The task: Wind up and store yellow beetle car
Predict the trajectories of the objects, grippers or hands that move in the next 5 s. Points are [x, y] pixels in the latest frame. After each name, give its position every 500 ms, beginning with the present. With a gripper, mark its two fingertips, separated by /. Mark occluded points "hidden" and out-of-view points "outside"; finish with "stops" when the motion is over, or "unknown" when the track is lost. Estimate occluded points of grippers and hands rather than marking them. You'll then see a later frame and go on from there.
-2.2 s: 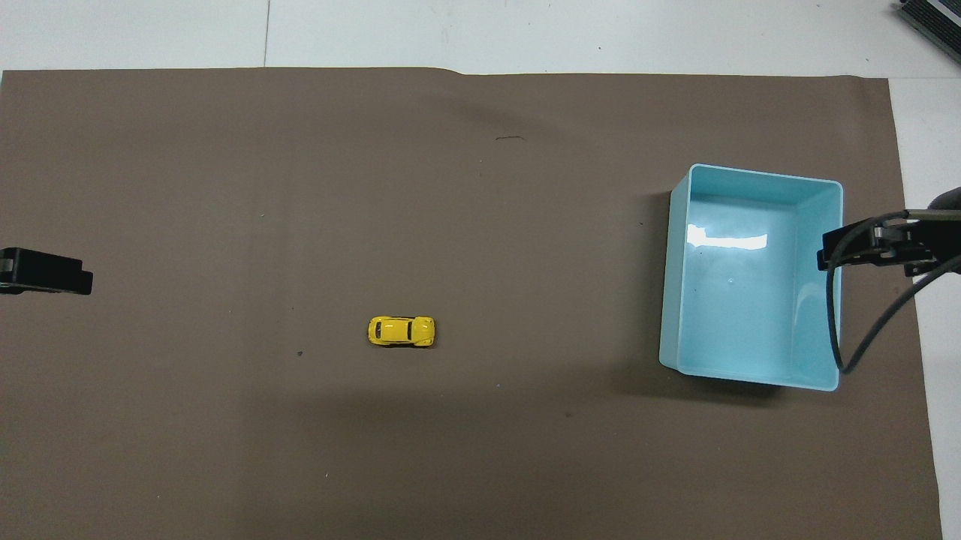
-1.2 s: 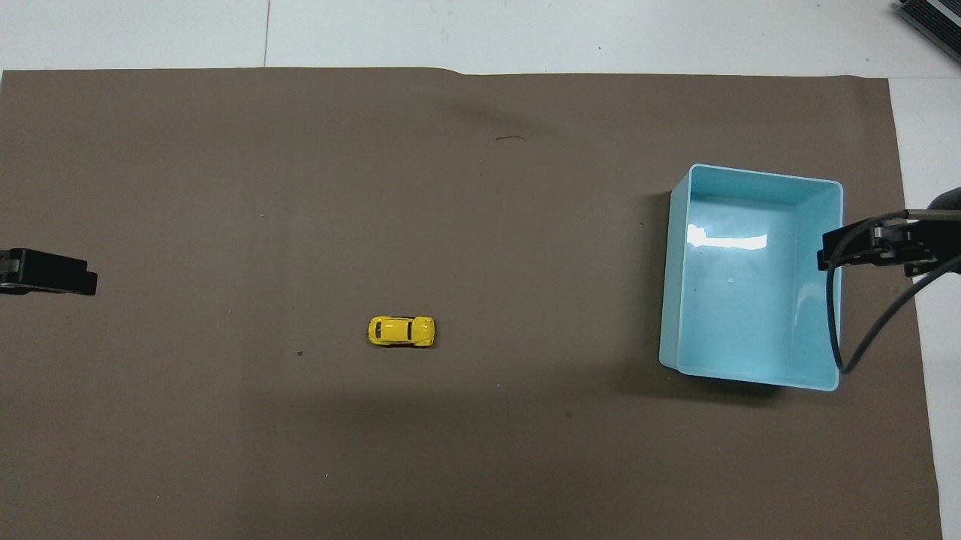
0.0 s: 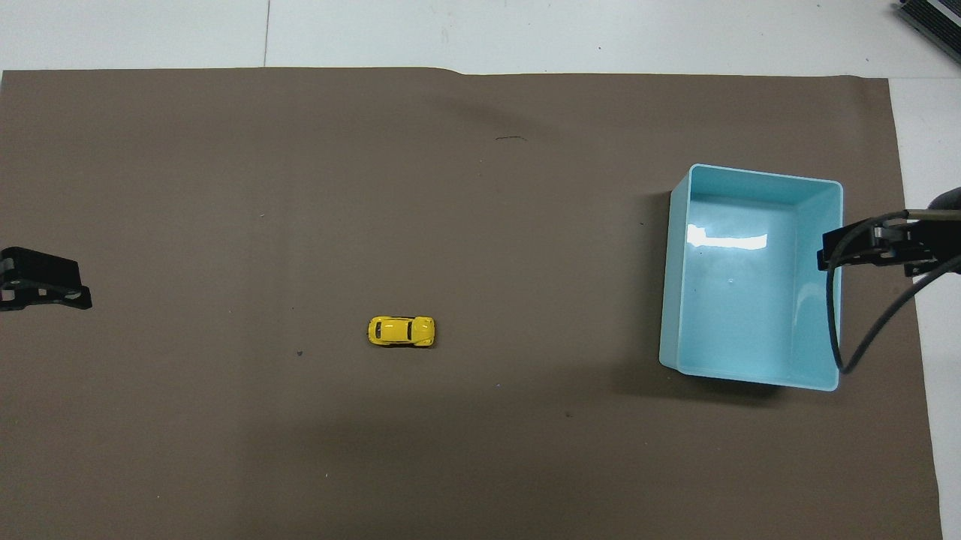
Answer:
robot's left gripper: [80, 299]/outside [78, 294]/outside [72, 300]/[3, 375] [78, 303]/[41, 388] [137, 283]/[126, 363] [216, 272]/[222, 346] [298, 274]/[311, 338] [367, 287]/[382, 344] [392, 308]/[410, 361] [395, 305]/[413, 356] [393, 304]/[409, 346]

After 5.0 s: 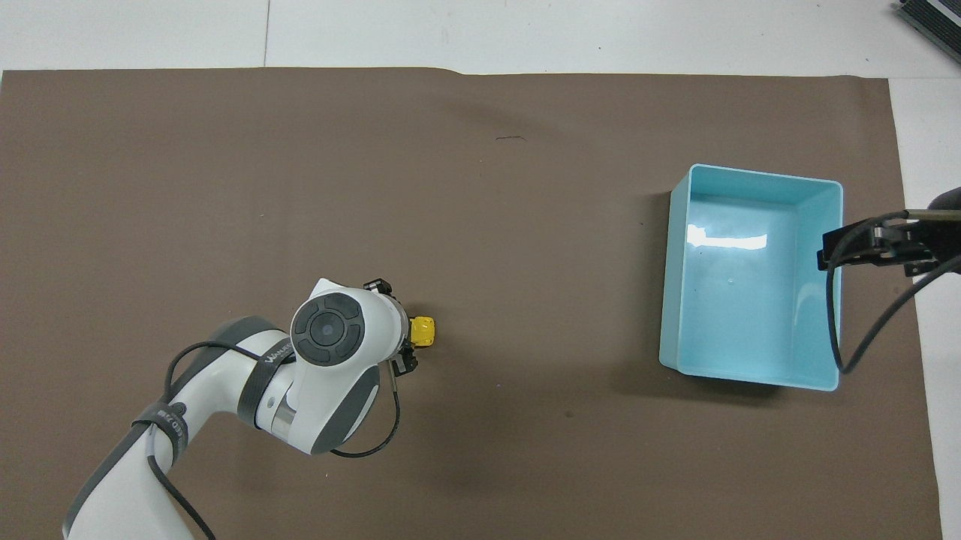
yellow beetle toy car: [401, 330] [395, 324] [379, 329] [341, 338] [326, 342] [347, 333] [464, 290] [609, 231] [638, 214] stops
robot's left gripper: [393, 304]/[409, 346] [393, 310]/[403, 334] [378, 314]/[388, 336] [334, 322]/[345, 345] [320, 325]/[330, 348] [304, 318]/[322, 357] [295, 294]/[317, 342] [290, 285]/[310, 335] [286, 272]/[303, 323] [257, 228]/[272, 283] [239, 182]/[241, 243]
robot's right gripper: [906, 266]/[825, 261] [906, 266]/[825, 261] [906, 266]/[825, 261] [906, 266]/[825, 261] [906, 266]/[825, 261] [906, 266]/[825, 261] [906, 266]/[825, 261] [906, 266]/[825, 261] [905, 262]/[824, 256] [853, 245]/[781, 236] [815, 243]/[748, 216]

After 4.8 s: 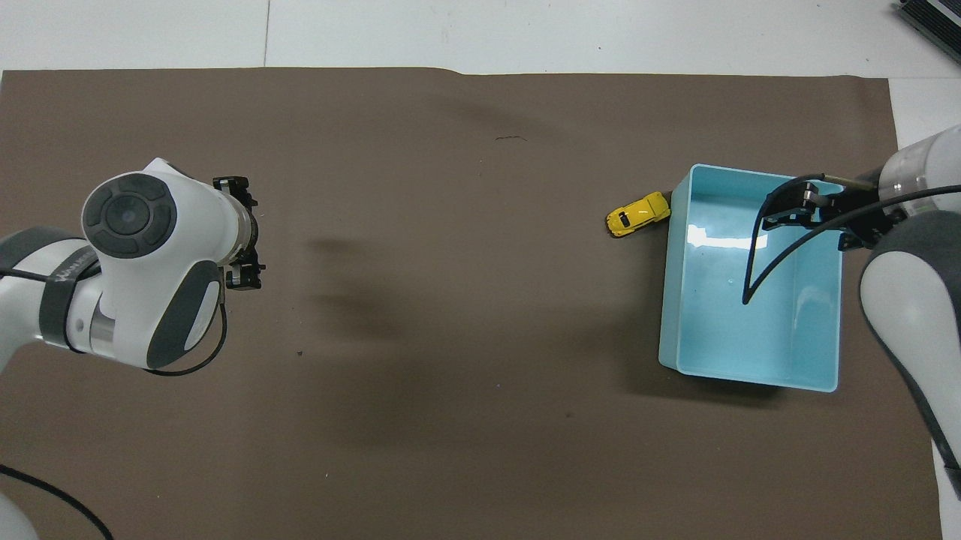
yellow beetle toy car: [638, 214] [638, 214] [638, 214] [638, 214] [638, 214] [638, 214] [638, 214] [638, 214] [637, 214] [630, 209] [623, 195]
robot's left gripper: [248, 204]/[255, 262] [219, 164]/[207, 227] [219, 187]/[174, 239] [205, 205]/[139, 238] [189, 228]/[114, 243] [121, 254]/[38, 260] [79, 265]/outside [71, 264]/outside [77, 279]/outside [84, 289]/outside [64, 288]/outside
robot's right gripper: [837, 241]/[767, 222] [801, 246]/[738, 211] [761, 242]/[711, 195] [718, 234]/[685, 179] [670, 234]/[651, 175] [659, 233]/[650, 172] [644, 238]/[636, 183] [648, 238]/[633, 188] [644, 235]/[629, 195] [631, 224]/[621, 199] [623, 213]/[614, 186]

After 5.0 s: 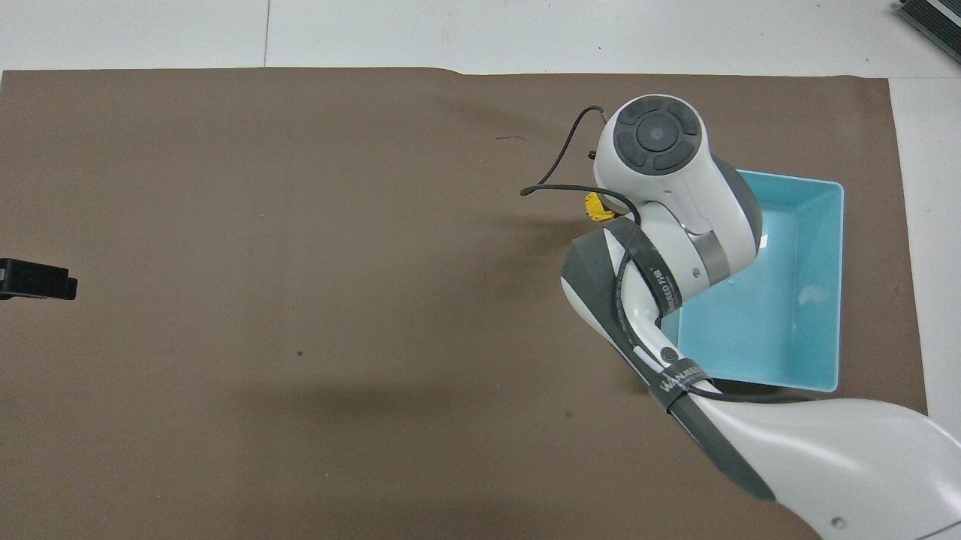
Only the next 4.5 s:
yellow beetle toy car: [622, 195] [681, 195] [714, 221] [723, 253] [757, 289] [744, 305] [739, 312] stops
robot's left gripper: [64, 288]/outside [68, 288]/outside [67, 288]/outside [68, 279]/outside [64, 260]/outside stops
robot's right gripper: [622, 213]/[613, 186] [678, 219]/[672, 189] [716, 240]/[695, 217] [728, 262]/[703, 246] [772, 295]/[744, 289] [758, 311]/[731, 309] [778, 306]/[727, 305] [833, 273]/[767, 270] [890, 264]/[814, 256] [944, 277]/[859, 266]

